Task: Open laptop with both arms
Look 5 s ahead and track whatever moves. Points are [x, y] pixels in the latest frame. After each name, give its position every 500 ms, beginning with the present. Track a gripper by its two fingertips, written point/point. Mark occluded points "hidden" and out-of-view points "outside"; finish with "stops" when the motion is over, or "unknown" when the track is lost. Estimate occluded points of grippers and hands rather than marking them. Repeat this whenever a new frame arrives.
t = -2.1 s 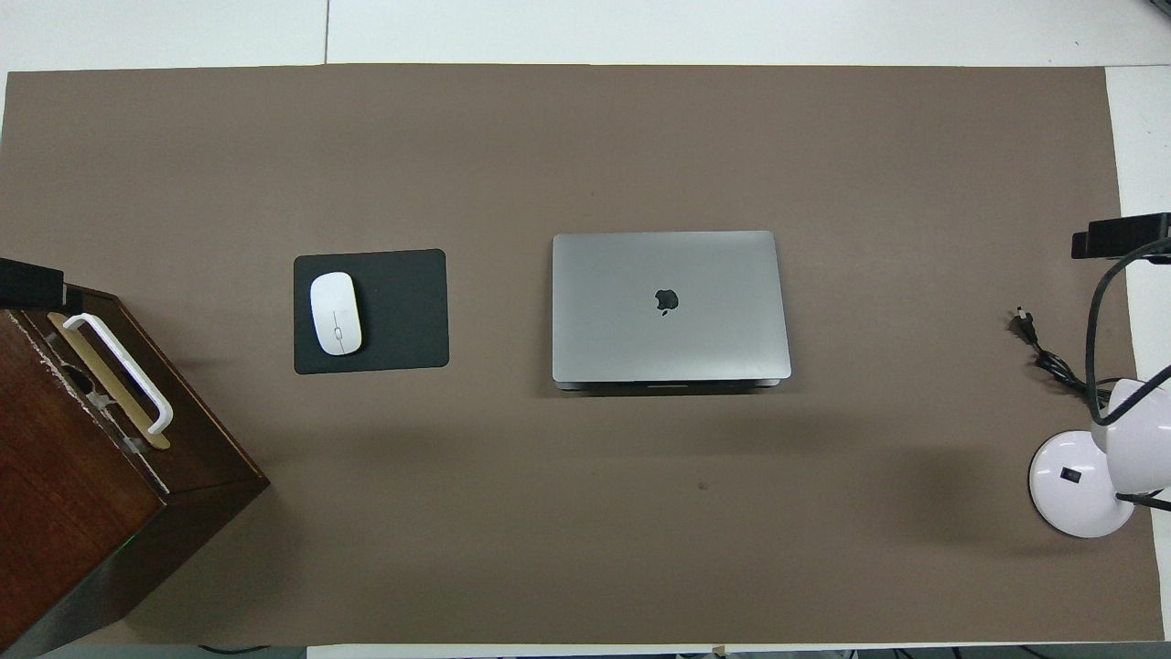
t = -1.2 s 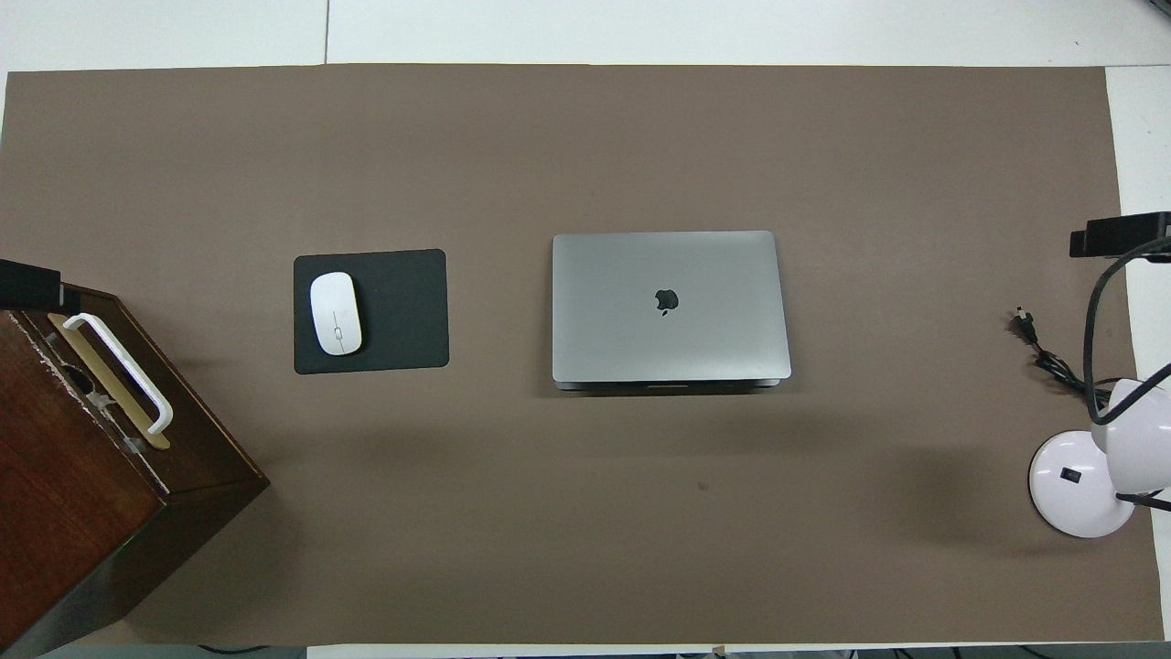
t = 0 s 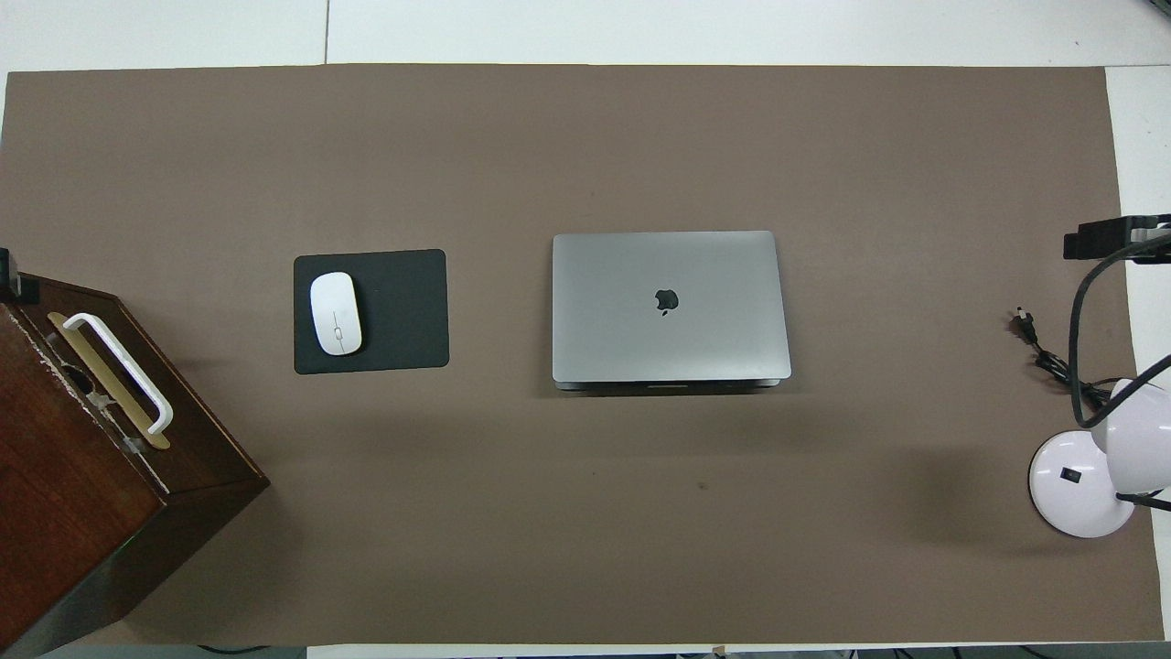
robot's left gripper: [22, 288]/[21, 288] [37, 242]/[36, 242] [159, 264]/[158, 264] [218, 299]/[217, 299] [275, 320]/[274, 320] [371, 366]/[370, 366] [445, 377]/[444, 377] [501, 394]/[501, 394] [539, 407]/[539, 407] [560, 392]/[560, 392] [566, 378]/[566, 378]
robot's right gripper: [1145, 245]/[1072, 244] [1101, 244]/[1100, 244] [1127, 224]/[1071, 223] [1111, 204]/[1017, 199] [953, 201]/[887, 162] [828, 210]/[789, 153] [707, 237]/[685, 182] [678, 262]/[656, 212] [661, 269]/[640, 219] [631, 303]/[610, 254] [653, 339]/[624, 294]

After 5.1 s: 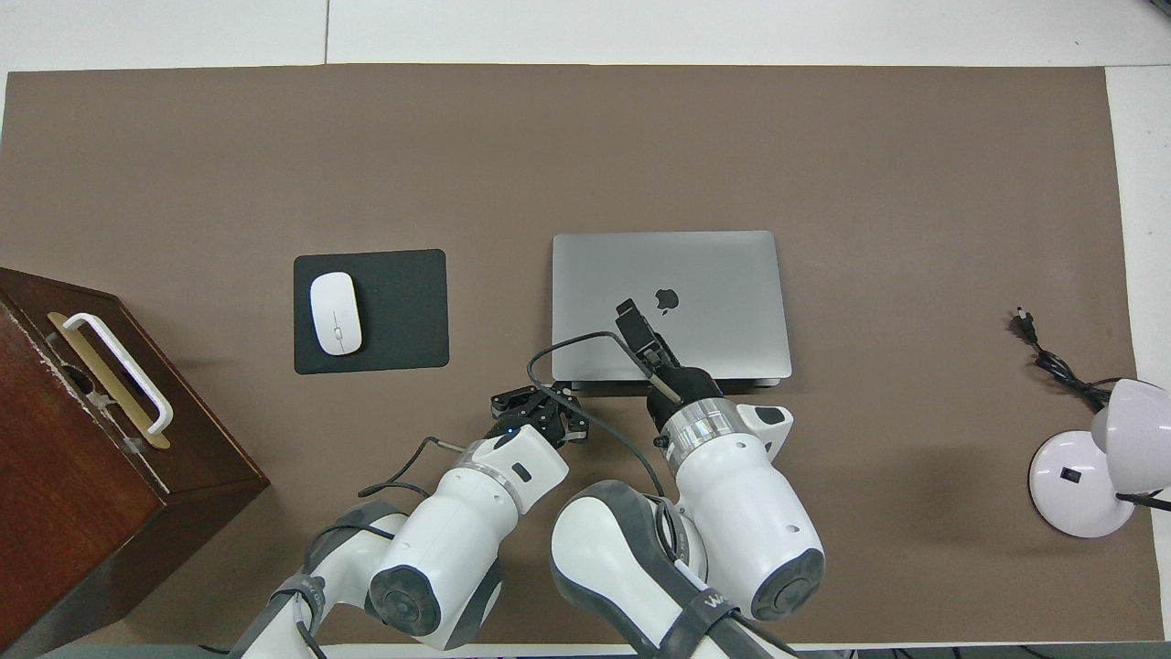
robot's right gripper: [658, 347]/[625, 304] [684, 372]/[639, 340] [684, 376]/[640, 344] [668, 399]/[624, 367] [649, 419]/[603, 391] [661, 413]/[613, 386] [681, 395]/[633, 369] [693, 379]/[645, 352] [700, 340]/[655, 309] [697, 309]/[656, 272] [709, 253]/[674, 210]

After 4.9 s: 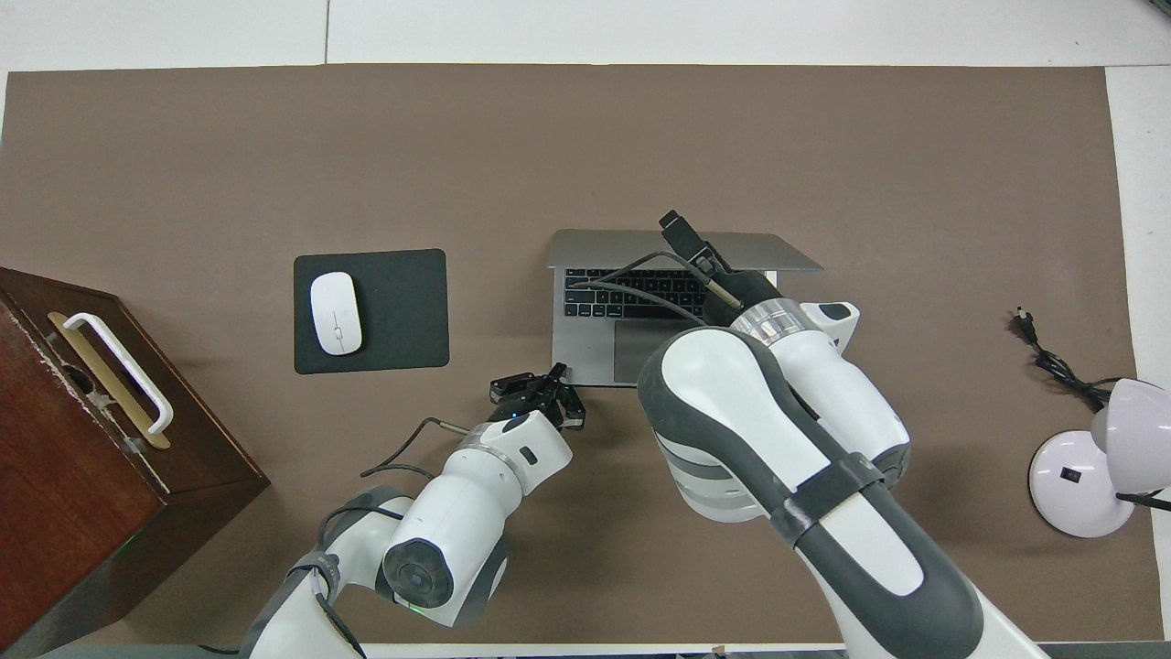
silver laptop: [671, 308] [671, 298] [673, 274] [673, 265] stops
robot's left gripper: [561, 366]/[560, 365] [561, 366]/[560, 365] [561, 366]/[560, 365] [561, 365]/[560, 365] [561, 365]/[560, 365] [560, 365]/[560, 365] [552, 358]/[551, 357] [545, 342]/[544, 341] [510, 330]/[510, 330] [471, 315]/[470, 315] [381, 291]/[381, 291]
robot's right gripper: [704, 261]/[668, 219] [722, 225]/[694, 177] [745, 193]/[725, 141] [764, 173]/[749, 118] [770, 168]/[756, 112] [731, 107]/[717, 44] [716, 34]/outside outside outside [1121, 113]/[1034, 106] [1155, 297]/[1052, 291]

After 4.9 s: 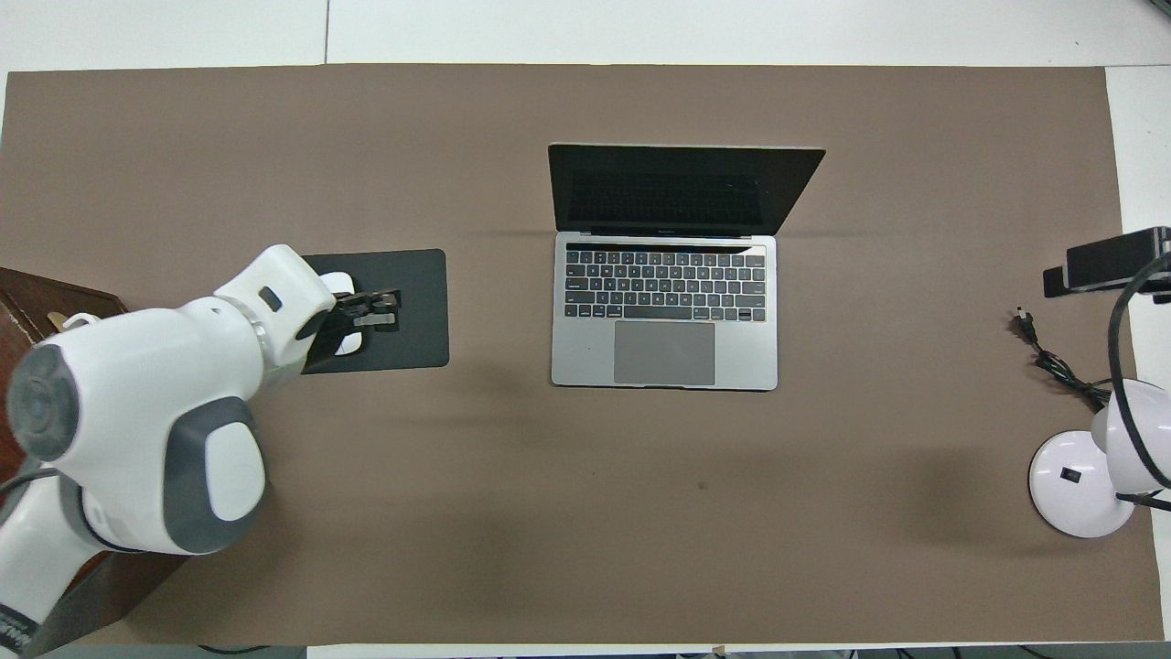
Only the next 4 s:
robot's left gripper: [395, 293]/[395, 293] [228, 304]/[227, 304] [99, 335]/[98, 335] [83, 348]/[13, 341] [66, 364]/outside [61, 344]/outside [54, 361]/outside [62, 338]/outside [61, 336]/outside
robot's right gripper: [1156, 285]/[1054, 279] outside/[1100, 314] outside/[1117, 320] outside/[1100, 332] outside/[1097, 330] outside/[1095, 296] outside/[1087, 278] outside/[1084, 303] outside/[1085, 316]

